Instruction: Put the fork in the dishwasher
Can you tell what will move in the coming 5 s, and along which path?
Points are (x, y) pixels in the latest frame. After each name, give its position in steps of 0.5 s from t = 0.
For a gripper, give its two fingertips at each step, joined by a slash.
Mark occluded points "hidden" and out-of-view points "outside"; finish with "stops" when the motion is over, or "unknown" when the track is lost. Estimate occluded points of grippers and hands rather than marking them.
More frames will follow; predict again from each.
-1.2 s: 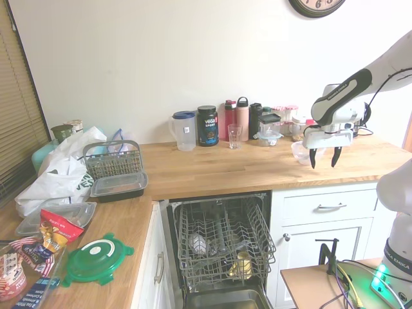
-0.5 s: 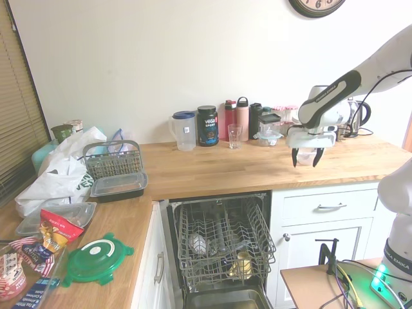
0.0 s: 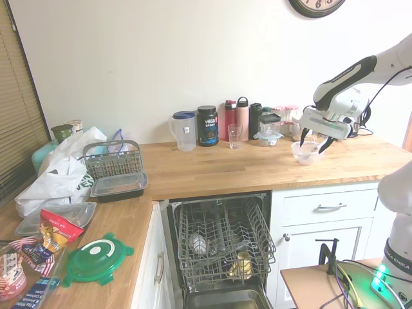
metal fork: (317, 148) (317, 148) (317, 148) (317, 148) (317, 148) (317, 148) (317, 147) (320, 142) (317, 134) (291, 139) (268, 162)
gripper: (320, 152)/(302, 146) (317, 144)/(300, 138) (320, 144)/(303, 140) (320, 152)/(304, 149) (321, 153)/(305, 150) (320, 152)/(311, 150) (316, 150)/(312, 149) (317, 143)/(317, 143) (328, 128)/(328, 128) (290, 133)/(289, 133) (260, 156)/(260, 156)

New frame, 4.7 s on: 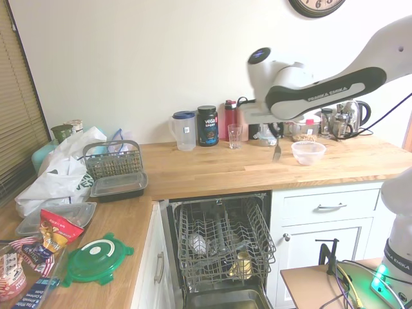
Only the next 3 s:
metal fork: (277, 144) (263, 171) (254, 196) (231, 219) (226, 219) (218, 244) (208, 274)
gripper: (277, 137)/(277, 137) (261, 166)/(261, 166) (255, 193)/(255, 193) (231, 213)/(230, 213) (227, 214)/(227, 215) (227, 212)/(224, 215) (226, 192)/(216, 198)

